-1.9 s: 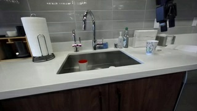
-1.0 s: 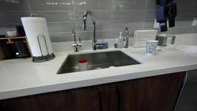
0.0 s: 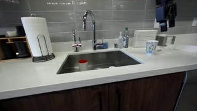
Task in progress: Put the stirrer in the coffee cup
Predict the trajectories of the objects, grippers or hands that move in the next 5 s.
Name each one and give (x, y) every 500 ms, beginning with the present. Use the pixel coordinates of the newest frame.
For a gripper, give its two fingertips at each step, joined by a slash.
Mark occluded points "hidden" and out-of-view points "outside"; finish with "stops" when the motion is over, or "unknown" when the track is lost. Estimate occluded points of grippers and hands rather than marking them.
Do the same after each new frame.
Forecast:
gripper: (171, 27)/(164, 31) (171, 27)/(164, 31) (166, 28)/(161, 30) (169, 27)/(164, 28) (176, 27)/(172, 28) (180, 30)/(175, 31) (179, 29)/(174, 31) (173, 36)/(170, 37) (166, 41)/(164, 42) (159, 45)/(157, 47) (154, 47)/(151, 49)

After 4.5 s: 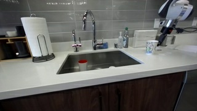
thin wooden stirrer: (154, 51) (154, 51) (154, 51) (154, 51) (154, 51) (154, 51) (154, 51) (154, 51) (154, 51) (154, 51) (153, 43)
gripper: (159, 45)/(157, 47) (154, 47)/(152, 48) (152, 48)/(150, 49) (151, 50)/(149, 50) (150, 49)/(148, 50) (149, 50)/(149, 50) (149, 49)/(148, 50) (149, 48)/(148, 49) (150, 50)/(149, 51) (149, 50)/(149, 50) (148, 45)/(148, 45)

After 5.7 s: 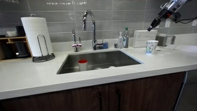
thin wooden stirrer: (153, 32) (149, 34) (147, 34) (147, 36) (147, 39) (148, 41) (149, 44) stops
gripper: (148, 31)/(148, 31) (144, 32)/(144, 31) (143, 32)/(143, 32) (142, 34)/(142, 34) (143, 37)/(143, 37) (144, 39)/(143, 38) (147, 36)/(145, 34) (151, 31)/(149, 29) (158, 29)/(155, 28) (166, 30)/(161, 30) (173, 29)/(165, 30)

